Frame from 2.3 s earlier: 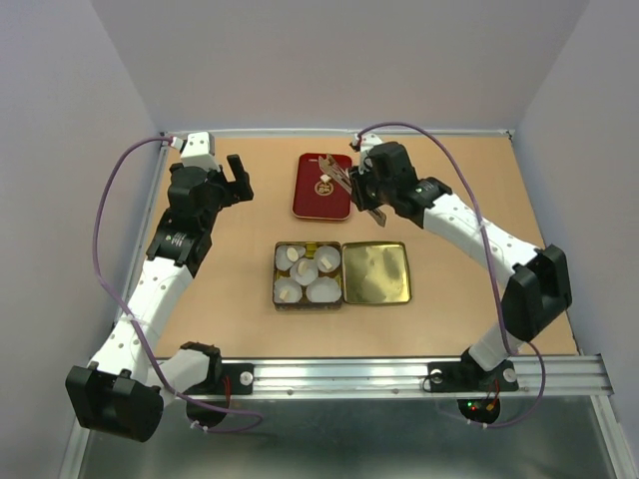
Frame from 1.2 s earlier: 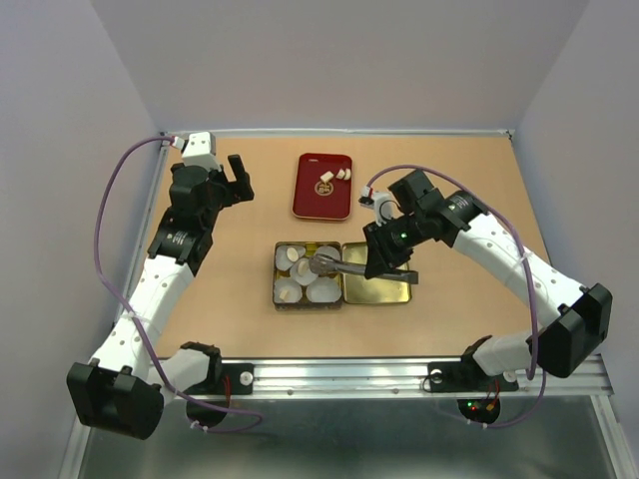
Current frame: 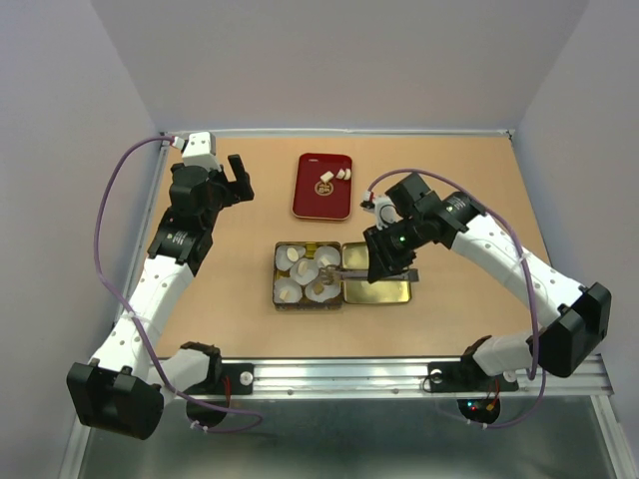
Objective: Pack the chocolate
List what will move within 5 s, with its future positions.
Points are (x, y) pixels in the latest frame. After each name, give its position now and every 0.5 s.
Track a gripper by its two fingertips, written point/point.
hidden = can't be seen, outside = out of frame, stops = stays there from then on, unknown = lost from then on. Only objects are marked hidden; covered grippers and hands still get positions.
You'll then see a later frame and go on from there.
metal tongs: (367, 275) (358, 222) (349, 197) (343, 193) (340, 193) (339, 192) (338, 192) (333, 183) (339, 198) (336, 234) (335, 265)
robot's right gripper: (368, 281)/(375, 278) (360, 228)/(369, 225) (345, 197)/(355, 194) (341, 196)/(352, 194) (339, 198)/(350, 196) (334, 194)/(346, 193) (336, 196)/(345, 195) (335, 190)/(343, 188) (343, 204)/(351, 202) (338, 246)/(344, 244) (338, 271)/(344, 268)

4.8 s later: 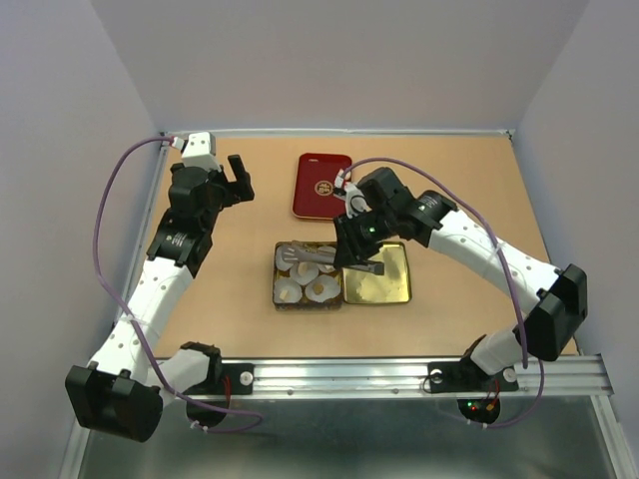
metal tongs: (330, 259) (338, 268) (342, 268) (342, 267) (336, 226) (352, 195) (353, 191) (351, 191) stops
robot's right gripper: (335, 266)/(341, 263) (343, 276)/(349, 273) (344, 276)/(353, 272) (345, 275)/(354, 270) (338, 233)/(347, 229) (350, 199)/(361, 196) (352, 194)/(363, 193) (348, 192)/(358, 191) stops

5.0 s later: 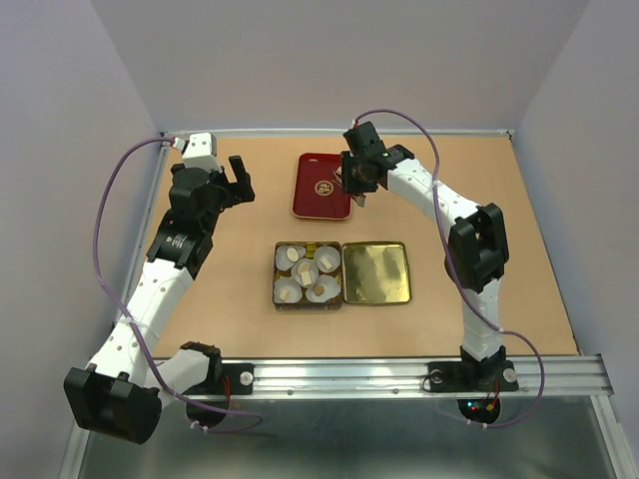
metal tongs: (349, 187) (350, 188) (349, 188) (350, 189) (354, 204) (354, 237) (361, 254) (362, 256) (363, 246) (359, 217) (356, 191)
small white chocolate: (340, 174) (340, 171) (339, 169) (339, 174) hidden hidden hidden (330, 265) stops
robot's right gripper: (347, 190)/(358, 189) (352, 191)/(362, 191) (346, 191)/(356, 191) (350, 192)/(356, 192) (357, 201)/(363, 200) (353, 249)/(358, 247) (363, 261)/(368, 260) (362, 263)/(371, 260) (363, 256)/(372, 253) (351, 205)/(361, 203) (355, 195)/(365, 193)

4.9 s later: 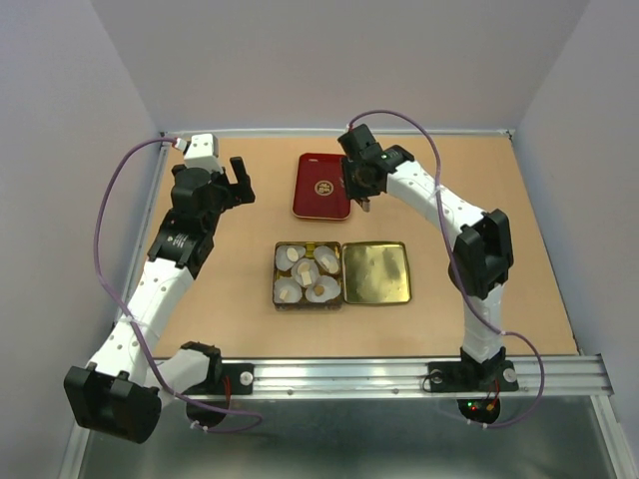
metal tongs: (354, 192) (357, 189) (355, 191) (352, 188) (353, 185) (353, 192) (355, 192) (354, 182) (342, 200) (324, 241) (321, 253)
robot's right gripper: (353, 195)/(363, 193) (357, 193)/(367, 192) (353, 193)/(363, 192) (350, 195)/(360, 194) (350, 191)/(360, 190) (351, 194)/(361, 194) (354, 195)/(361, 195) (353, 190)/(358, 189) (347, 209)/(352, 208) (325, 251)/(330, 249) (326, 262)/(330, 260)

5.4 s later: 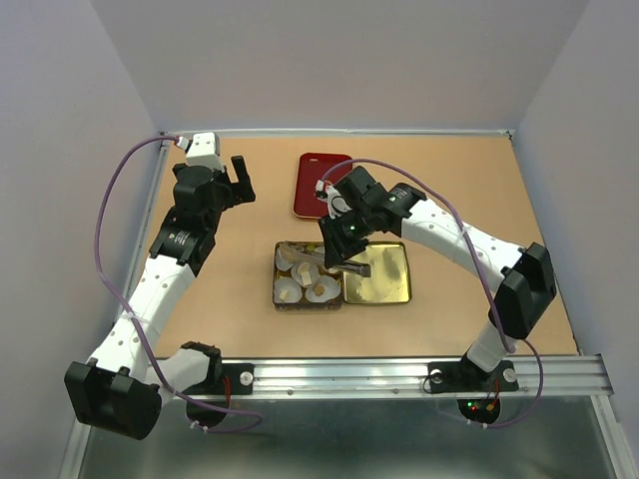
metal tongs: (323, 260) (323, 262) (322, 240) (353, 207) (386, 204) (402, 211) (397, 206) (392, 194) stops
robot's right gripper: (325, 267)/(332, 264) (325, 269)/(332, 265) (323, 247)/(330, 243) (353, 212)/(362, 209) (408, 210)/(417, 210) (400, 219)/(409, 219) (393, 208)/(401, 208) (389, 203)/(398, 203) (383, 198)/(406, 198) (398, 189)/(429, 190) (398, 235)/(426, 237)

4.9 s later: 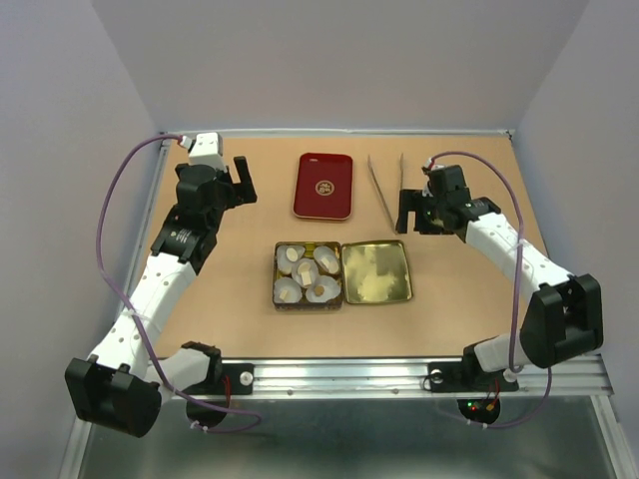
gold tin lid: (376, 271) (376, 271) (376, 271) (376, 271) (375, 270) (381, 272) (381, 252) (375, 223) (353, 193) (334, 181) (323, 184)
robot's left gripper: (214, 181)/(250, 178) (215, 181)/(251, 178) (215, 181)/(251, 178) (216, 182)/(252, 178) (216, 182)/(251, 178) (216, 182)/(252, 178) (218, 183)/(253, 179) (238, 179)/(272, 180) (283, 185)/(307, 191) (292, 185)/(313, 189) (297, 187)/(309, 189)
robot's right gripper: (399, 228)/(428, 229) (398, 253)/(424, 256) (401, 263)/(419, 265) (402, 265)/(411, 266) (406, 265)/(406, 265) (416, 269)/(416, 269) (422, 253)/(422, 253) (416, 220)/(416, 220) (388, 186)/(388, 186) (370, 177)/(370, 177) (355, 179)/(355, 179)

